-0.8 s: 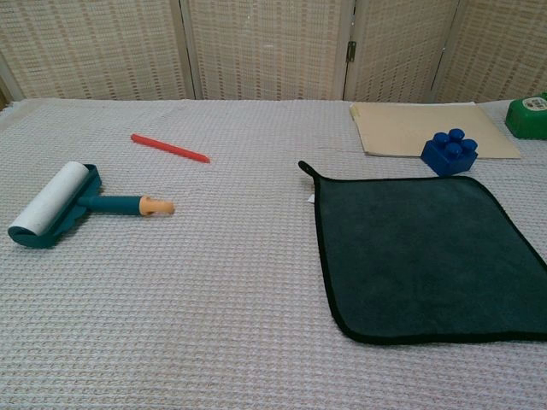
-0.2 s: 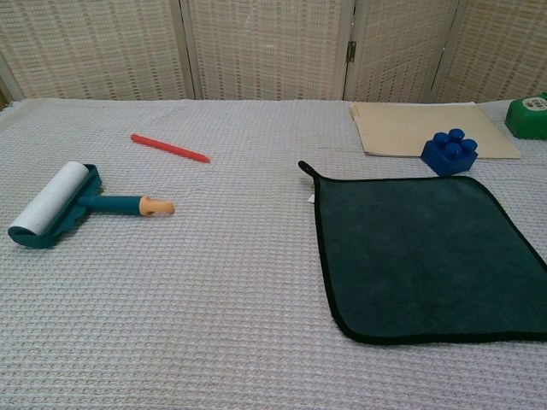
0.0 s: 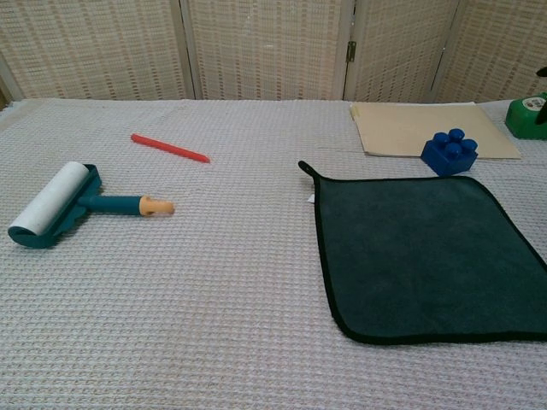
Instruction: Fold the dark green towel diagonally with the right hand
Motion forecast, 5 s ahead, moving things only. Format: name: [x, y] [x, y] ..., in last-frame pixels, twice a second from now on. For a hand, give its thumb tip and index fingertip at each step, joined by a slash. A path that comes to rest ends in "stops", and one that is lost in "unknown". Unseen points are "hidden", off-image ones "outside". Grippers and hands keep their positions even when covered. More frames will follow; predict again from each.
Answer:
dark green towel with yellow underside: [432, 258] [432, 258] [432, 258] [432, 258] [432, 258] [432, 258] [433, 257] [441, 263] [455, 272] [465, 276] [474, 278]
right robot hand: [545, 140]/[537, 123] [429, 159]/[413, 145] [356, 173]/[341, 162] [325, 179]/[314, 172] [321, 180]/[314, 174] [322, 179]/[317, 173] [333, 173]/[327, 168] [405, 195]/[398, 191] [480, 241]/[472, 237] [522, 274]/[517, 270] [545, 294]/[545, 290]

